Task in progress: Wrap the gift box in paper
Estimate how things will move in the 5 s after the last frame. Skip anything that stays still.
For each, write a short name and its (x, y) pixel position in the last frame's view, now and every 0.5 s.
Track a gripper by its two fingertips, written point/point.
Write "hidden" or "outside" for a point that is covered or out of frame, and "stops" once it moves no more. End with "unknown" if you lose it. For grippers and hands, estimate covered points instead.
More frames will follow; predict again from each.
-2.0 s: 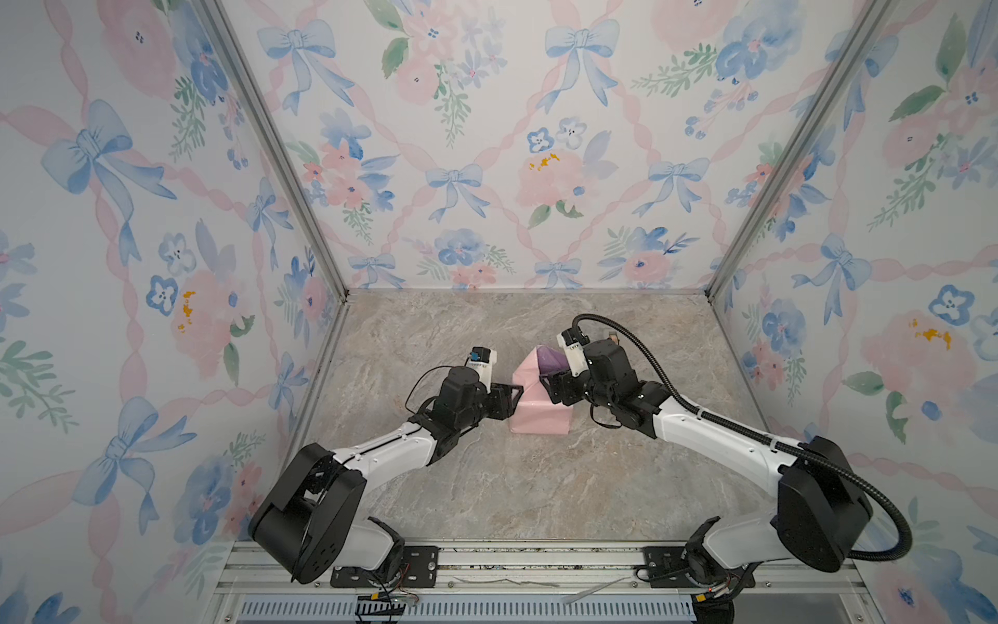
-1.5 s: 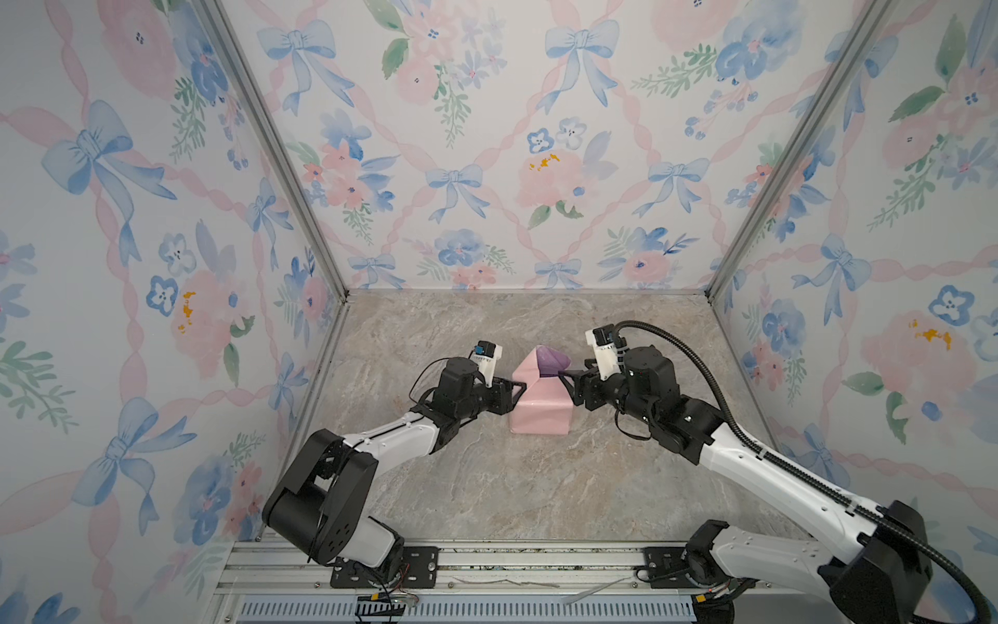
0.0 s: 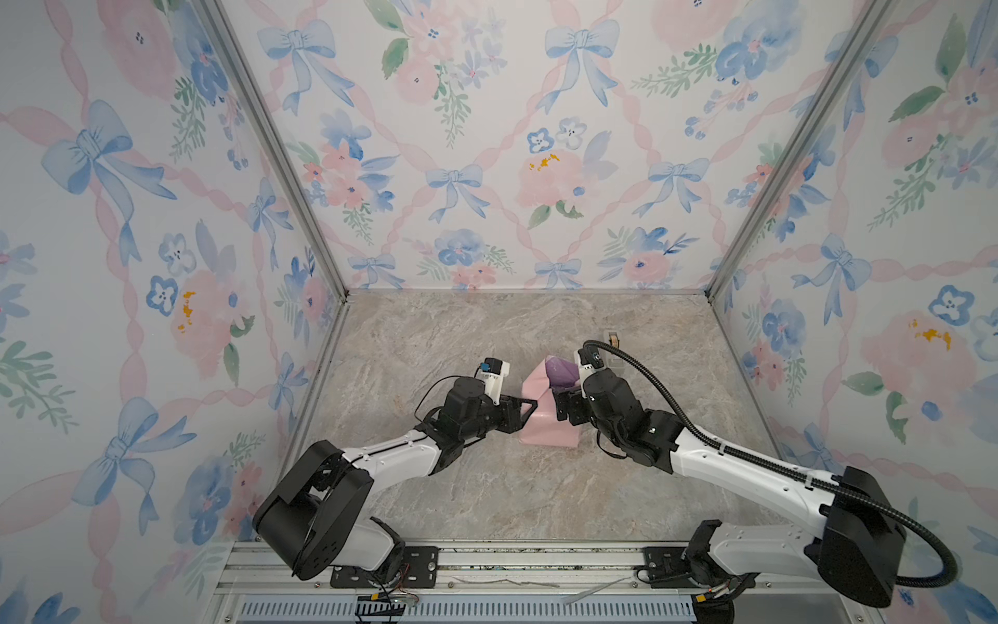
robot's left gripper: (521, 401)/(536, 404) (521, 401)/(536, 404) (511, 376)/(527, 380) (526, 370)/(539, 378) (536, 372)/(546, 380) (541, 380)/(545, 385) (543, 383)/(545, 384) (544, 382)/(547, 386) (551, 382)/(552, 383) (533, 371)/(541, 378) (541, 395)/(541, 395)
robot's right gripper: (554, 389)/(591, 379) (543, 387)/(580, 378) (543, 393)/(578, 382) (544, 396)/(578, 384) (545, 396)/(579, 384) (571, 386)/(602, 377) (591, 388)/(618, 385) (594, 395)/(620, 396) (586, 402)/(613, 400) (605, 388)/(630, 391) (601, 395)/(626, 401)

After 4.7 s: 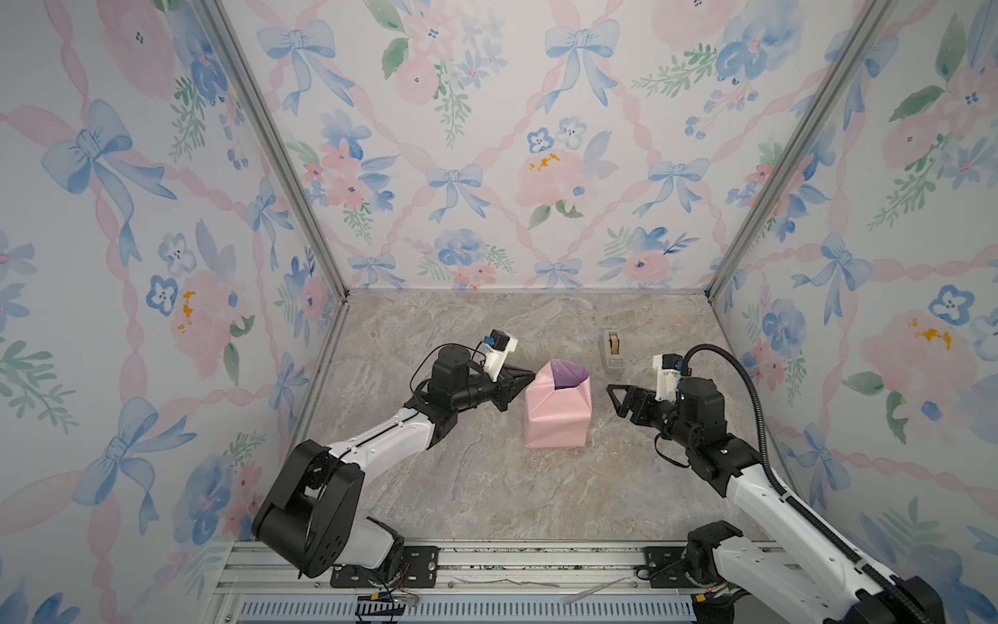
robot's left gripper: (532, 375)/(534, 377) (543, 397)/(544, 397) (543, 397)/(543, 397) (542, 396)/(543, 397) (543, 396)/(544, 397) (544, 393)/(546, 396) (531, 362)/(546, 375) (543, 360)/(555, 371) (549, 371)/(557, 380) stops
robot's right gripper: (609, 387)/(634, 393) (595, 392)/(620, 396) (576, 393)/(601, 394) (568, 394)/(592, 392) (559, 390)/(583, 388) (553, 391)/(577, 387) (553, 390)/(577, 387) (552, 390)/(576, 386) (551, 392)/(575, 387) (575, 404)/(595, 400) (563, 444)/(574, 443)

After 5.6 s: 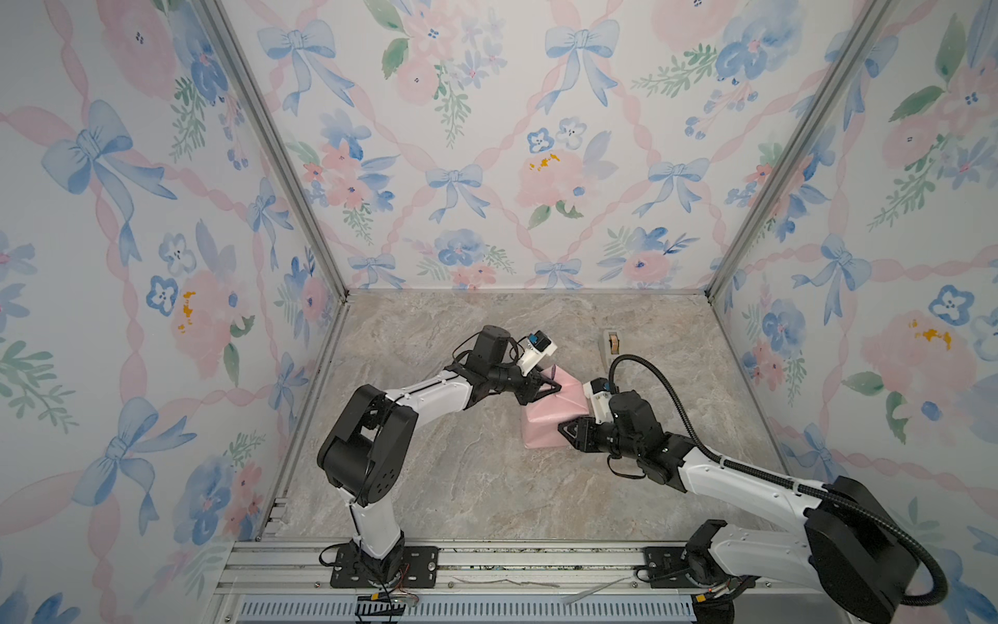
robot's left gripper: (556, 381)/(560, 388) (559, 383)/(565, 392) (556, 386)/(564, 398) (555, 387)/(563, 400) (554, 388)/(563, 400) (553, 383)/(563, 398) (552, 389)/(562, 404) (553, 395)/(562, 410) (548, 392)/(559, 408) (531, 373)/(548, 385) (532, 378)/(548, 389)
robot's right gripper: (559, 427)/(568, 427) (564, 422)/(574, 423) (562, 422)/(574, 423) (568, 412)/(583, 412) (575, 385)/(596, 383) (570, 394)/(592, 392) (569, 394)/(592, 391) (576, 387)/(604, 385) (563, 397)/(590, 393) (562, 396)/(588, 392) (570, 394)/(598, 389)

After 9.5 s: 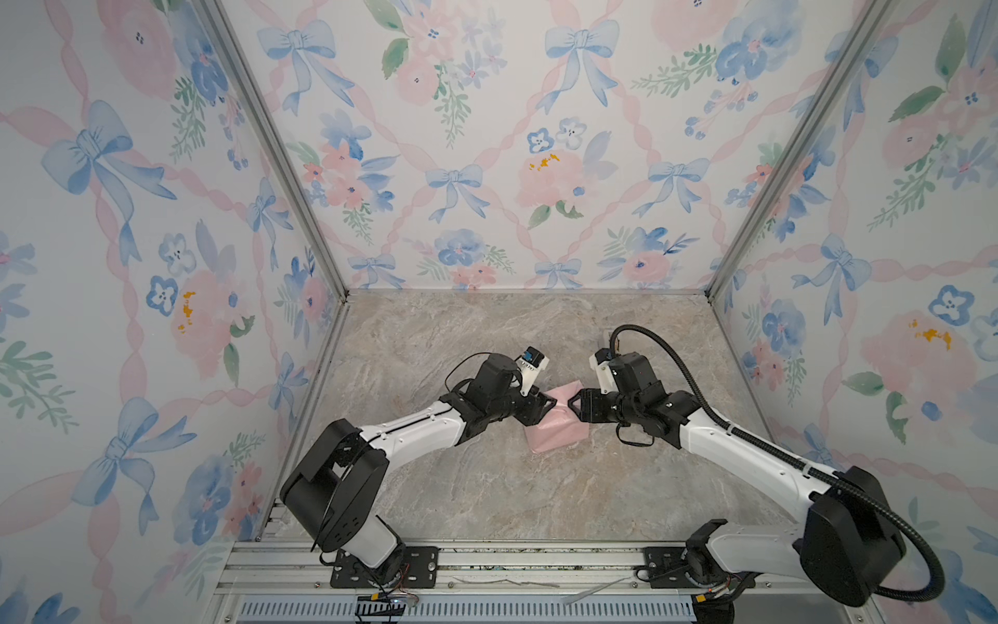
robot's left gripper: (538, 391)/(554, 402) (537, 390)/(554, 401) (535, 392)/(552, 403) (531, 391)/(548, 402) (532, 391)/(549, 402) (532, 391)/(550, 402) (520, 381)/(539, 387) (525, 385)/(542, 389) (526, 385)/(543, 389) (536, 379)/(541, 381) (552, 386)/(553, 386)
robot's right gripper: (570, 403)/(589, 403) (579, 430)/(598, 434) (560, 427)/(575, 433) (565, 399)/(583, 405) (560, 379)/(580, 387) (555, 392)/(571, 397) stops

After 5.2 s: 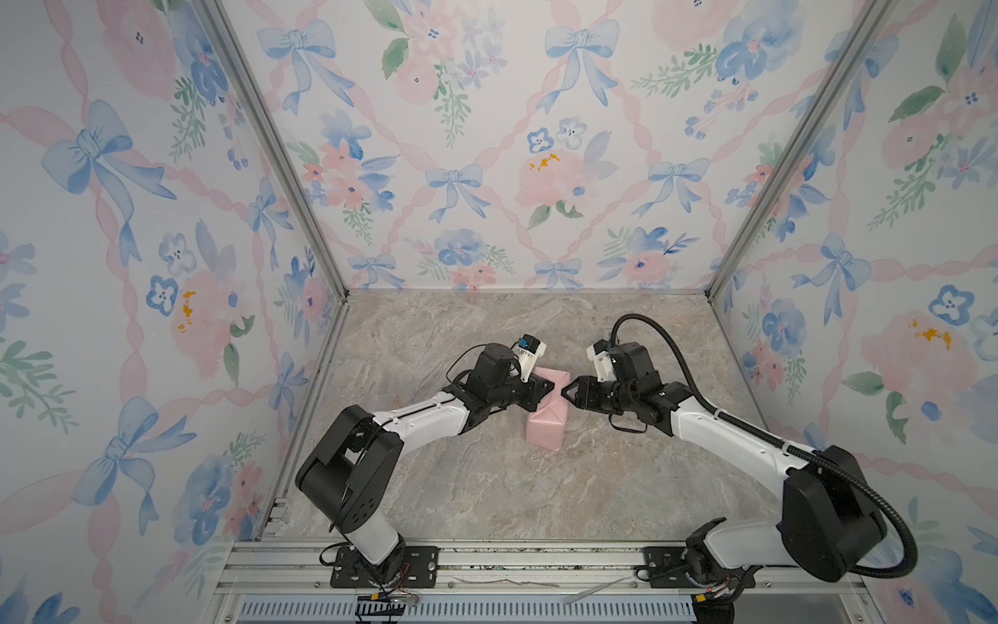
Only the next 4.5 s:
robot's right gripper: (563, 391)/(576, 394) (619, 362)/(633, 365) (628, 348)/(639, 351) (617, 349)/(624, 352) (618, 352)/(624, 354) (618, 351)/(623, 354) (615, 351)/(620, 354) stops

